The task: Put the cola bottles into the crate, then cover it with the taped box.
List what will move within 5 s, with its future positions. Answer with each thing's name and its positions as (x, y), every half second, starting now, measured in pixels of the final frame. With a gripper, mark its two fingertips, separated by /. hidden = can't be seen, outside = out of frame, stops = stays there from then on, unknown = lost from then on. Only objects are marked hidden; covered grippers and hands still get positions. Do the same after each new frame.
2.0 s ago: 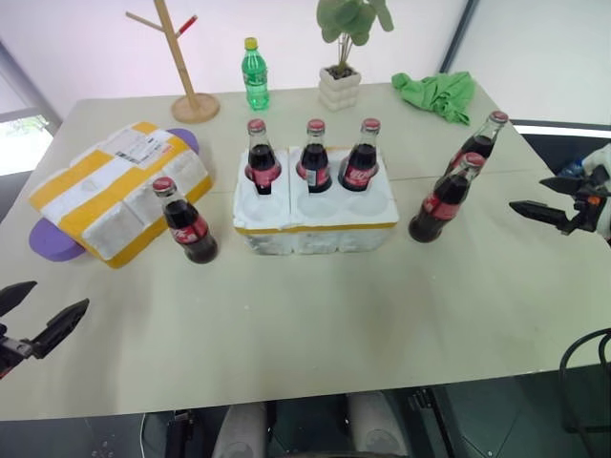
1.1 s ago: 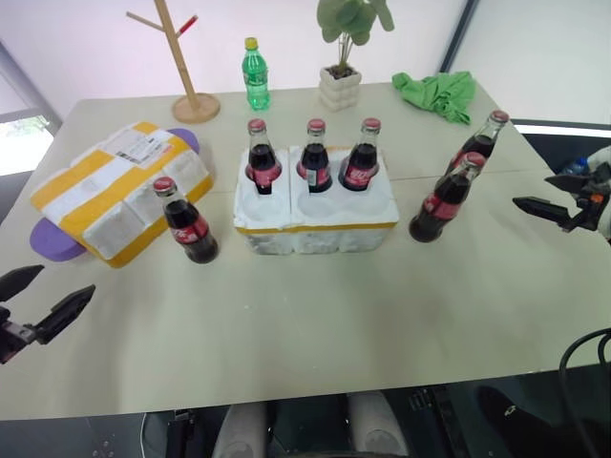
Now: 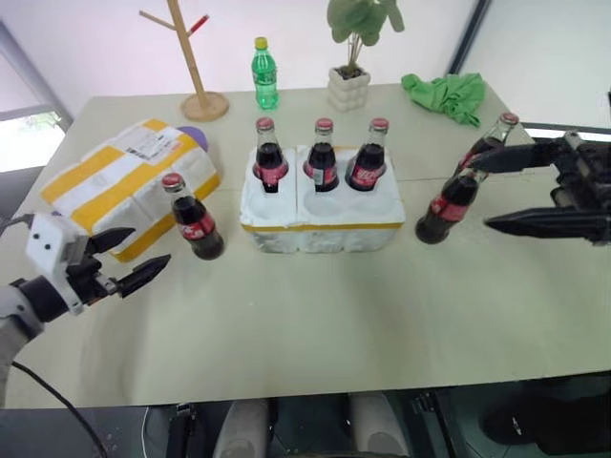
glass cola bottle: (196, 220) (200, 219) (200, 219) (200, 219) (200, 219) (200, 194) (224, 132) (267, 158) (272, 189) (275, 194) (275, 194)
left gripper: (136, 229)/(171, 255) (172, 228)/(203, 252) (182, 219)/(214, 239) (192, 207)/(223, 227) (198, 209)/(227, 223) (203, 190)/(232, 207) (234, 137)/(262, 159) (273, 157)/(295, 179) (281, 176)/(303, 203) (260, 163)/(282, 198) (253, 166)/(271, 208)
right gripper: (468, 165)/(483, 222) (430, 198)/(446, 256) (417, 200)/(431, 257) (416, 198)/(428, 254) (412, 195)/(423, 252) (410, 196)/(419, 252) (411, 201)/(419, 255) (416, 204)/(420, 257) (413, 202)/(416, 255) (416, 203)/(417, 254) (444, 206)/(434, 243)

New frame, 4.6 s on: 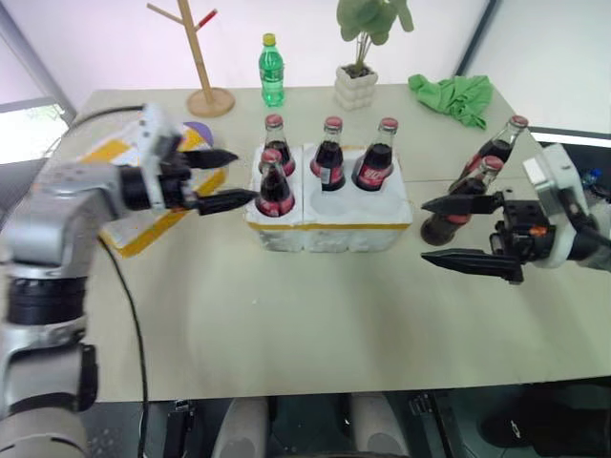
glass cola bottle: (459, 205) (459, 205) (459, 205) (459, 205) (462, 203) (461, 182) (417, 120) (347, 156) (328, 182) (327, 192) (328, 192)
left gripper: (239, 157)/(260, 195) (257, 168)/(274, 211) (274, 178)/(288, 227) (282, 177)/(294, 228) (284, 179)/(296, 229) (280, 181)/(293, 229) (265, 180)/(284, 227) (267, 181)/(287, 229) (268, 180)/(288, 228) (269, 179)/(289, 228) (275, 178)/(293, 227)
right gripper: (420, 207)/(421, 255) (449, 206)/(437, 240) (479, 205)/(453, 225) (480, 204)/(449, 216) (462, 198)/(435, 209) (451, 183)/(427, 193) (401, 133)/(374, 149) (338, 162)/(317, 182) (326, 178)/(308, 203) (363, 177)/(341, 208) (478, 181)/(450, 203)

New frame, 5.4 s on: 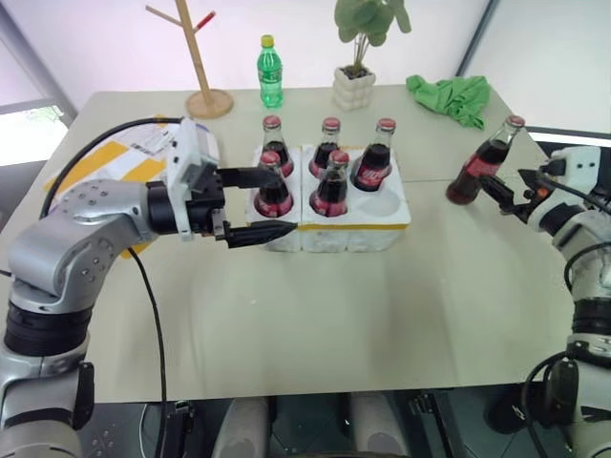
glass cola bottle: (483, 163) (482, 163) (476, 158) (472, 145) (449, 127) (405, 139) (382, 165) (376, 180) (377, 192) stops
left gripper: (281, 177)/(298, 224) (279, 176)/(296, 225) (276, 173)/(294, 223) (274, 175)/(292, 223) (274, 178)/(292, 226) (274, 179)/(293, 228) (274, 178)/(292, 228) (271, 178)/(290, 227) (247, 181)/(270, 229) (155, 197)/(194, 237) (53, 228)/(105, 265)
right gripper: (517, 170)/(479, 177) (496, 162)/(464, 168) (472, 155)/(450, 163) (472, 145)/(450, 151) (449, 131)/(425, 146) (408, 142)/(386, 164) (383, 163)/(363, 188) (374, 176)/(354, 203) (388, 163)/(370, 198) (436, 116)/(427, 164) (410, 143)/(422, 198)

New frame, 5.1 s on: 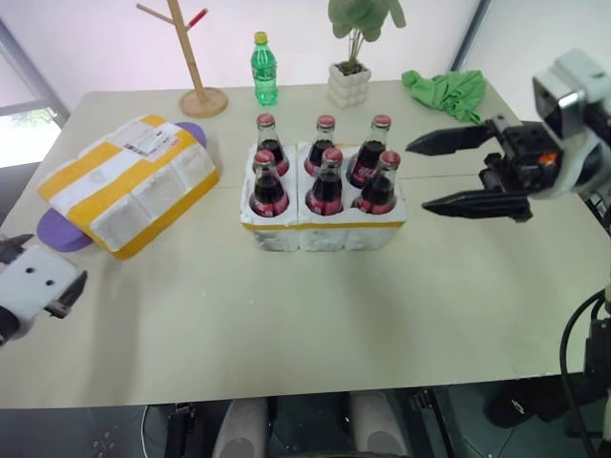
white foam box with yellow tape: (129, 185) (129, 185) (129, 185) (133, 174) (120, 118) (196, 79) (334, 76) (343, 147) (337, 158) stops
left gripper: (32, 235)/(87, 271) (40, 224)/(76, 254) (65, 209)/(95, 237) (76, 203)/(87, 219) (47, 143)/(57, 158) (97, 92)/(106, 109) (214, 73)/(219, 92) (240, 131)/(243, 151) (239, 146)/(242, 175) (226, 156)/(235, 199) (178, 177)/(204, 228)
right gripper: (405, 148)/(421, 205) (395, 158)/(411, 219) (391, 155)/(405, 214) (391, 155)/(403, 214) (410, 152)/(418, 210) (442, 154)/(443, 205) (474, 162)/(468, 202) (472, 158)/(464, 196) (471, 154)/(461, 192) (469, 157)/(460, 194) (480, 168)/(472, 201)

